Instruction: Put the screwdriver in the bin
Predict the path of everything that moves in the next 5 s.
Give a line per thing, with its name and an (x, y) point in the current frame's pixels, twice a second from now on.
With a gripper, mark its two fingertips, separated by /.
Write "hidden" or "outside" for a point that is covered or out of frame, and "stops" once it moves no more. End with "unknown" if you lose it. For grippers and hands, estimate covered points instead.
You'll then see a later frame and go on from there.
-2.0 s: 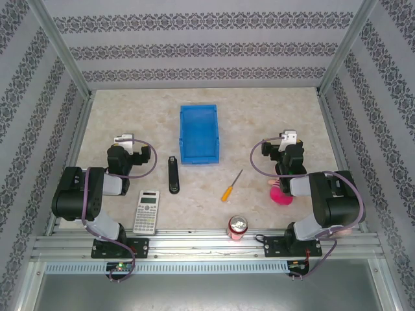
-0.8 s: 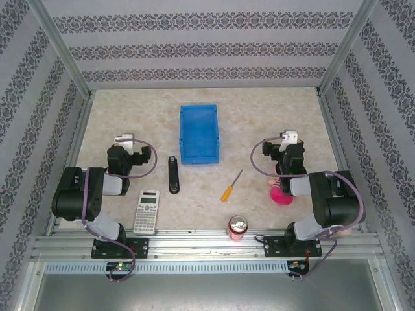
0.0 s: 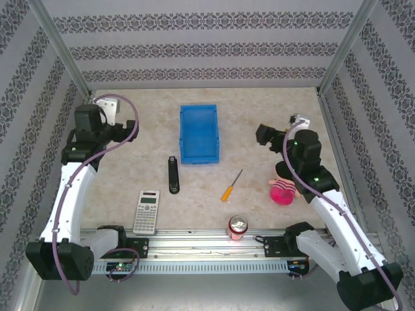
orange-handled screwdriver: (231, 186) (231, 186) (231, 186) (231, 186) (234, 186) (237, 186) (239, 187) (239, 183) hidden hidden (243, 169)
left gripper: (99, 126)/(128, 128) (99, 139)/(128, 144) (101, 146)/(130, 153) (102, 150)/(130, 157) (102, 151)/(130, 158) (102, 151)/(130, 158) (102, 144)/(130, 152) stops
right gripper: (270, 132)/(299, 143) (230, 174)/(260, 178) (221, 185)/(248, 187) (222, 188)/(247, 190) (226, 190)/(246, 190) (231, 191)/(245, 191) (236, 192)/(243, 192) (236, 189)/(243, 189) (241, 182)/(248, 181) (243, 181)/(250, 179) (243, 174)/(249, 172)

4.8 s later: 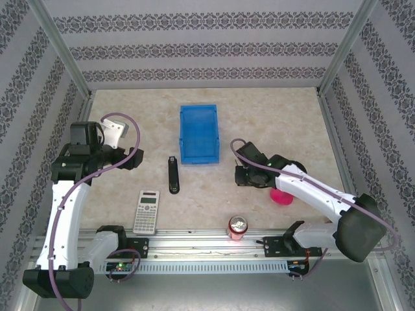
orange-handled screwdriver: (243, 176) (243, 159) (222, 145) (208, 135) hidden hidden hidden hidden hidden (203, 141) (203, 141)
right gripper: (243, 180)/(250, 178) (243, 165)/(249, 163) (222, 151)/(228, 148) (205, 140)/(211, 137) (196, 138)/(202, 136) (196, 141)/(202, 139) (197, 141)/(205, 139) (195, 134)/(211, 132) (194, 128)/(217, 126) (204, 127)/(232, 125) (233, 132)/(262, 132)

